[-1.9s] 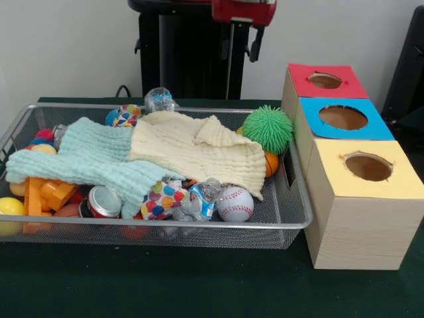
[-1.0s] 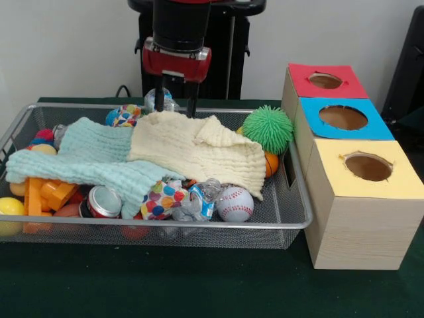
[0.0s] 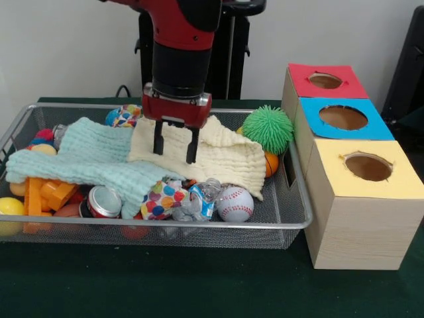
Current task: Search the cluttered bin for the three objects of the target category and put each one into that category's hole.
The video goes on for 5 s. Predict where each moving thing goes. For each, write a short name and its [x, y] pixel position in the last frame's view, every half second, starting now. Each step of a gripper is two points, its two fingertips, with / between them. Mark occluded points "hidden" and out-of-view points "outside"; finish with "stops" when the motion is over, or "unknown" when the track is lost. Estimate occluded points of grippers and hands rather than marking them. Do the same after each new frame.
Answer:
polka-dot crumpled paper: [132, 126] [132, 126] [132, 126] [132, 126] [132, 129] [130, 131] [128, 130] [140, 119] [164, 95] [183, 76] [191, 71]
cream cloth: [197, 150] [197, 152] [196, 151] [196, 151] [197, 152] [199, 152] [200, 152] [209, 151] [223, 140] [236, 129] [241, 122]
light blue cloth: [95, 163] [95, 163] [95, 163] [95, 163] [95, 163] [92, 162] [93, 163] [109, 161] [145, 150] [176, 138] [183, 132]
polka-dot crumpled paper: [163, 198] [163, 198] [163, 198] [163, 198] [163, 196] [164, 193] [164, 193] [169, 196] [192, 190] [217, 182] [223, 177]
white baseball: [235, 205] [235, 205] [235, 205] [235, 205] [235, 205] [235, 205] [235, 205] [238, 206] [253, 206] [265, 204] [265, 203]
crushed plastic bottle: [201, 200] [201, 200] [201, 200] [201, 200] [201, 200] [201, 200] [201, 200] [203, 201] [219, 203] [232, 206] [233, 206]
gripper: [182, 160]/[157, 156] [180, 169]/[156, 163] [159, 156]/[135, 149] [153, 154]/[129, 146] [146, 166]/[123, 158] [145, 176]/[123, 169] [133, 181]/[132, 181] [145, 167]/[144, 167] [187, 124]/[186, 124] [207, 103]/[206, 103] [210, 95]/[209, 95]

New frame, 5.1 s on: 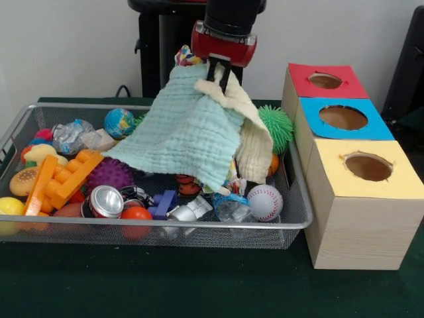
polka-dot crumpled paper: [193, 70] [195, 83] [193, 87] [193, 83] [194, 79] [193, 79] [189, 84] [196, 81] [196, 81] [193, 86] [193, 87]
cream cloth: [241, 121] [238, 125] [238, 128] [238, 125] [238, 125] [236, 125] [231, 123] stops
light blue cloth: [184, 131] [178, 142] [178, 144] [178, 142] [178, 142] [177, 142] stops
gripper: [209, 97]/[207, 96] [214, 110]/[191, 105] [215, 117]/[192, 113] [219, 98]/[195, 94] [226, 83]/[202, 80] [202, 87]/[180, 83] [192, 68]/[172, 63] [197, 51]/[177, 47] [188, 60]/[169, 56] [183, 81]/[163, 77] [204, 87]/[185, 84]

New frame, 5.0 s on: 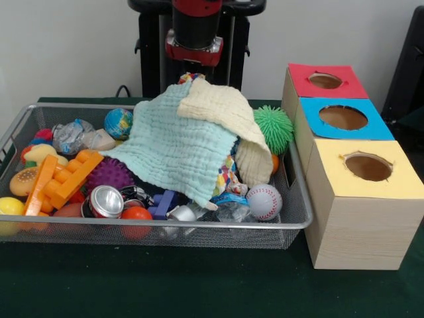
polka-dot crumpled paper: [193, 87] [193, 87] [195, 86] [205, 79] [205, 76] [206, 74] [207, 68] [208, 63] [211, 61] [222, 54] [233, 45]
gripper: [200, 87]/[181, 84] [211, 91]/[211, 91] [212, 90]/[212, 90] [224, 66]/[224, 66] [222, 62]/[222, 62] [221, 59]/[221, 59] [222, 50]/[222, 50] [220, 38]/[220, 38] [222, 37]/[222, 37] [240, 24]/[240, 24] [253, 1]/[253, 1]

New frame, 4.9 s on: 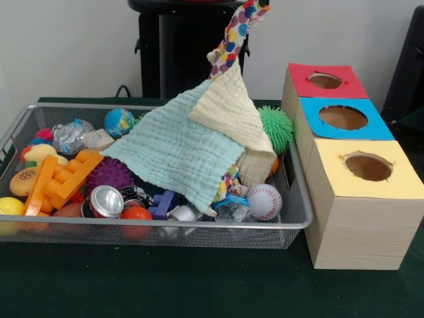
polka-dot crumpled paper: [232, 46] [236, 41] [242, 39] [273, 24] [283, 14] [314, 18] [338, 34] [359, 66] [366, 88] [363, 100] [360, 110]
gripper: [252, 5]/[252, 5] outside outside outside outside outside outside outside [402, 11]/[402, 11] [411, 41]/[411, 41] [414, 67]/[414, 67]

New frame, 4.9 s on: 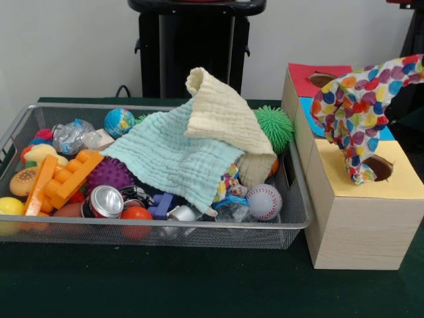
polka-dot crumpled paper: [360, 109] [363, 115] [368, 119] [381, 113] [392, 96] [403, 81] [416, 54] [421, 40] [420, 56] [417, 97] [411, 114]
gripper: [414, 63]/[414, 63] [416, 84]/[416, 84] [418, 99]/[418, 99] outside outside outside outside outside outside outside outside

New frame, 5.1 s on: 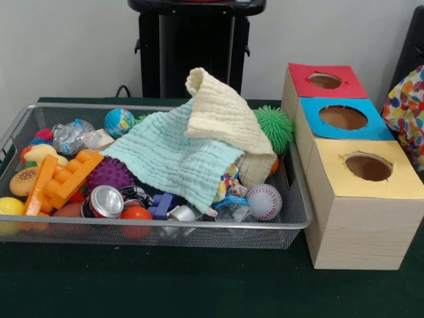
polka-dot crumpled paper: [410, 118] [405, 119] [399, 125] [386, 133] [374, 133] [377, 137] [382, 140] [384, 141] [382, 142] [384, 143] [389, 154]
gripper: outside outside [405, 89]/[405, 89] [362, 104]/[362, 104] [335, 107]/[335, 107] [364, 118]/[364, 118] [403, 130]/[403, 130] [422, 139]/[422, 139] [417, 141]/[417, 141] [420, 145]/[420, 145] [423, 148]/[423, 148]

